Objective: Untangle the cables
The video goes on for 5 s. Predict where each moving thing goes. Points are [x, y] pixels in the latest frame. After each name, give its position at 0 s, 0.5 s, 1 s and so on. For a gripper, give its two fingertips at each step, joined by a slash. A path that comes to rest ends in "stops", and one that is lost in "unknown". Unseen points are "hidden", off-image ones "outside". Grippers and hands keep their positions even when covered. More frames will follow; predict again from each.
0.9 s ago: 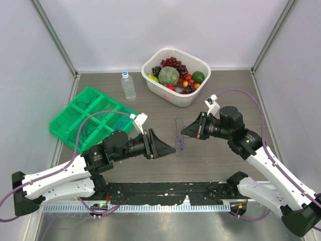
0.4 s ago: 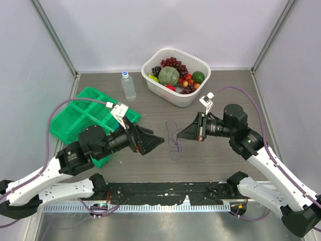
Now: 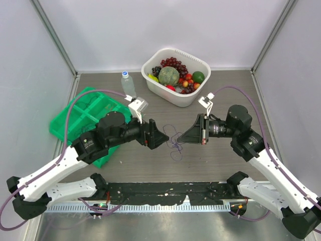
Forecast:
thin purple cable: [174, 143] [175, 148] [173, 140] [180, 133] [173, 128] [145, 136] [134, 120] [112, 100] [81, 98] [72, 109] [71, 121]
robot's left gripper: [156, 129]/[169, 137] [170, 132]/[173, 134] [167, 122]/[168, 123] [163, 123]/[163, 123] [138, 116]/[138, 116] [127, 111]/[127, 111] [125, 94]/[125, 94] [100, 66]/[100, 66] [59, 62]/[59, 62] [56, 83]/[56, 83] [64, 107]/[64, 107]
robot's right gripper: [178, 139]/[178, 139] [178, 143]/[178, 143] [187, 136]/[191, 136] [196, 134]/[196, 134] [214, 133]/[225, 138] [212, 135]/[222, 139] [203, 139]/[212, 142] [200, 141]/[208, 144] [197, 139]/[205, 142] stops

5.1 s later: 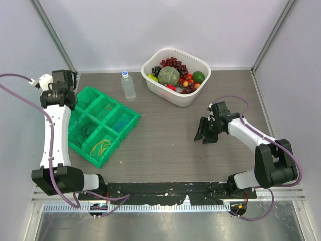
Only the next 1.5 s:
robot's left gripper: [65, 110]/[65, 110] [76, 122]/[76, 122] [80, 127]/[85, 120] [78, 132]/[86, 116]

